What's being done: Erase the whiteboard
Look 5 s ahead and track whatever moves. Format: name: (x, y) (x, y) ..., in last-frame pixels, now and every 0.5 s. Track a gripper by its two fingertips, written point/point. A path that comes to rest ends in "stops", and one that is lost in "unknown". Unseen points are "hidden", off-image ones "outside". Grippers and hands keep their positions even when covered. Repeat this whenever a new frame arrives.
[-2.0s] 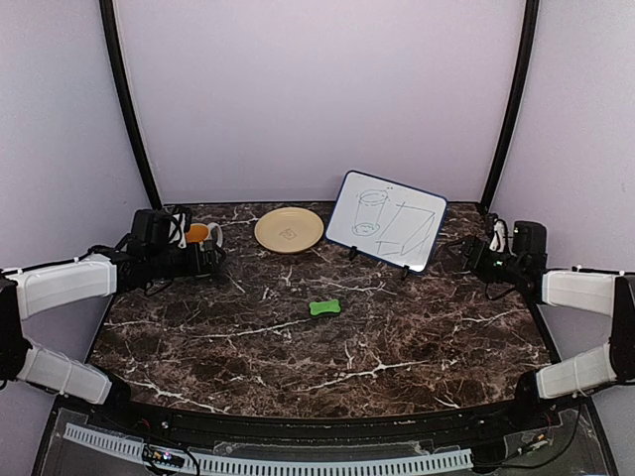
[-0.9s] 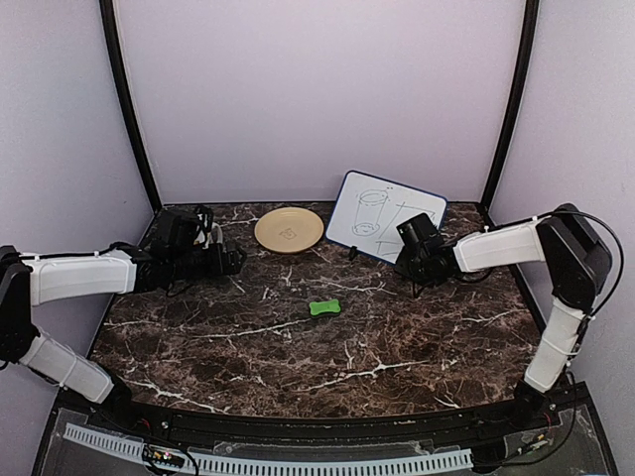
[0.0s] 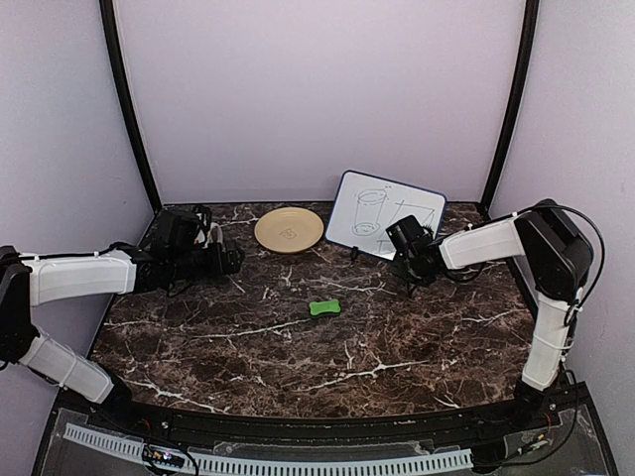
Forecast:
blue-framed whiteboard: (385, 220) (387, 221) (392, 225) (388, 233) (389, 241) (385, 246) (377, 253) (367, 264) stops
green eraser: (324, 308) (324, 308) (324, 308) (324, 308) (325, 308) (324, 309) (311, 307) (282, 299) (277, 305) stops
robot's left gripper: (211, 259)/(244, 254) (210, 258)/(243, 254) (243, 262)/(269, 270) (300, 289)/(315, 311) (312, 292)/(322, 316) (322, 303)/(327, 317) (297, 308)/(302, 317) (276, 298)/(282, 306) (272, 304)/(278, 311) (270, 310)/(276, 316) (274, 305)/(280, 311)
robot's right gripper: (404, 266)/(412, 270) (408, 268)/(412, 270) (413, 275)/(418, 276) (407, 287)/(412, 289) (403, 300)/(408, 303) (402, 305)/(407, 307) (387, 314)/(392, 317) (362, 320)/(377, 327) (340, 313)/(365, 320) (383, 227)/(420, 236) (407, 210)/(427, 219)

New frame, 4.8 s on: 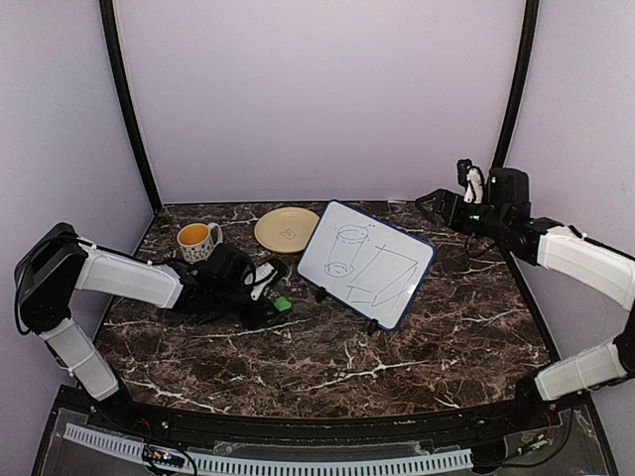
blue-framed whiteboard: (366, 266) (366, 266) (362, 269) (359, 273) (356, 281) (367, 284) (371, 286) (365, 293) stops
green eraser: (278, 307) (280, 303) (278, 305) (276, 306) (272, 311) (272, 311) (277, 322) (277, 323) (278, 322) (283, 313) (314, 260)
robot's left gripper: (272, 308)/(278, 313) (274, 304)/(281, 310) (274, 305)/(280, 310) (272, 307)/(278, 313) (266, 311)/(273, 317) (267, 312)/(273, 318) (268, 314)/(278, 324) (266, 311)/(280, 324) (270, 319)/(280, 331) (275, 316)/(281, 323) (310, 256)/(317, 262)
robot's right gripper: (415, 203)/(439, 212) (391, 214)/(402, 221) (388, 225)/(393, 229) (382, 233)/(383, 234) (376, 244)/(377, 245) (387, 246)/(388, 246) (393, 250)/(393, 251) (387, 256)/(388, 256) stops

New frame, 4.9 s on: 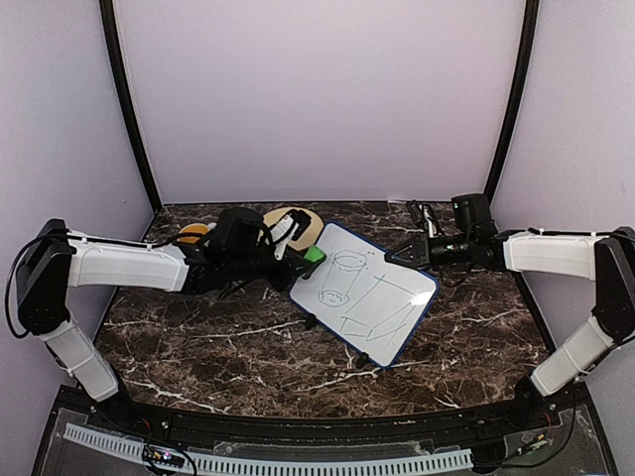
green eraser: (311, 261) (338, 254) (358, 255) (347, 256) (346, 264) (354, 270) (324, 258) (338, 275) (334, 263) (321, 276) (332, 269)
robot's left gripper: (306, 261)/(312, 267) (327, 257)/(333, 262) (359, 257)/(365, 264) (332, 254)/(338, 259) (340, 263)/(347, 269) (348, 272)/(354, 279) (314, 256)/(320, 260) (332, 277)/(337, 283) (328, 262)/(334, 267) (315, 278)/(321, 284) (325, 270)/(331, 276)

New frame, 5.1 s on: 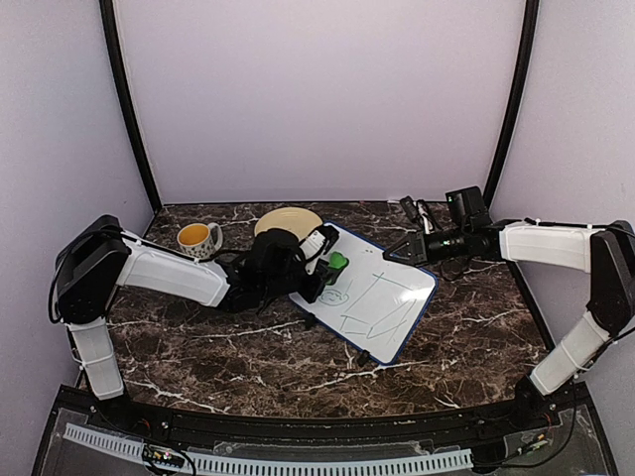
green eraser: (335, 266) (326, 288) (332, 289) (340, 290) (324, 289) (351, 280) (350, 286) (344, 295) (326, 294) (314, 279) (324, 273)
robot's left gripper: (329, 266)/(335, 272) (320, 291)/(326, 295) (341, 289)/(347, 294) (333, 290)/(339, 294) (318, 291)/(325, 295) (345, 282)/(351, 287) (351, 274)/(358, 279) (338, 298)/(344, 302) (319, 295)/(325, 298) (304, 274)/(311, 276) (309, 276)/(316, 278)

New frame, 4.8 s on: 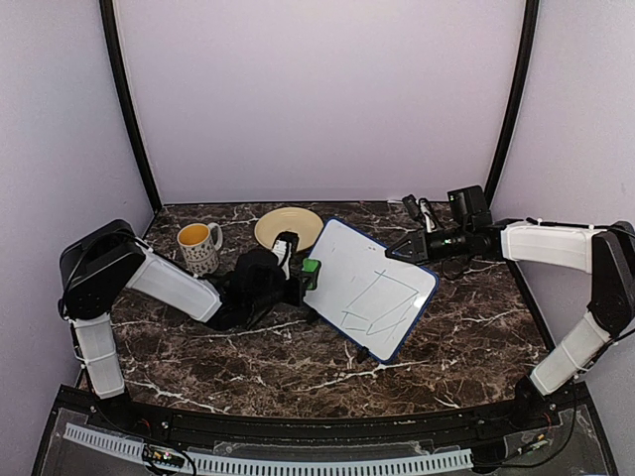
green eraser: (311, 273) (353, 275) (351, 274) (342, 266) (382, 288) (393, 294) (374, 282) (369, 281) (360, 293) (355, 303) (377, 301)
robot's left gripper: (306, 275)/(312, 276) (348, 277)/(355, 281) (343, 274)/(350, 278) (336, 266)/(343, 270) (384, 286)/(390, 292) (394, 295)/(399, 302) (361, 278)/(367, 282) (364, 279)/(370, 284) (353, 295)/(358, 299) (344, 305)/(349, 310) (377, 298)/(382, 303)

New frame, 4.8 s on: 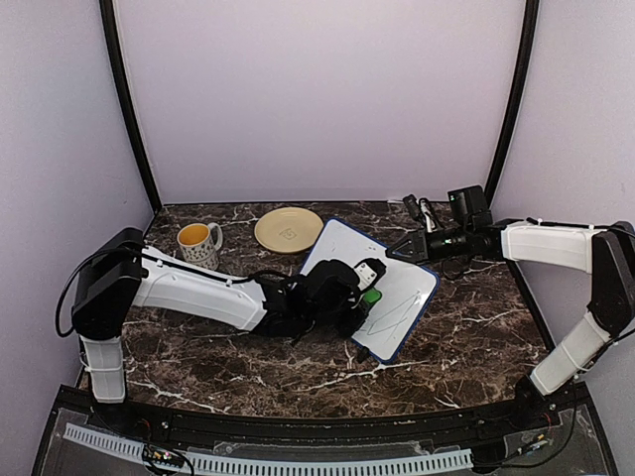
green eraser: (368, 301) (395, 301) (414, 299) (409, 308) (393, 326) (391, 323) (387, 314) (366, 315) (354, 308) (348, 303) (346, 305)
robot's left gripper: (362, 301)/(367, 306) (394, 300)/(398, 306) (409, 293)/(414, 299) (401, 302)/(405, 308) (378, 326)/(382, 331) (388, 310)/(393, 316) (382, 306)/(386, 312) (358, 315)/(362, 319) (338, 301)/(342, 304) (343, 306)/(348, 309) (336, 310)/(340, 313)

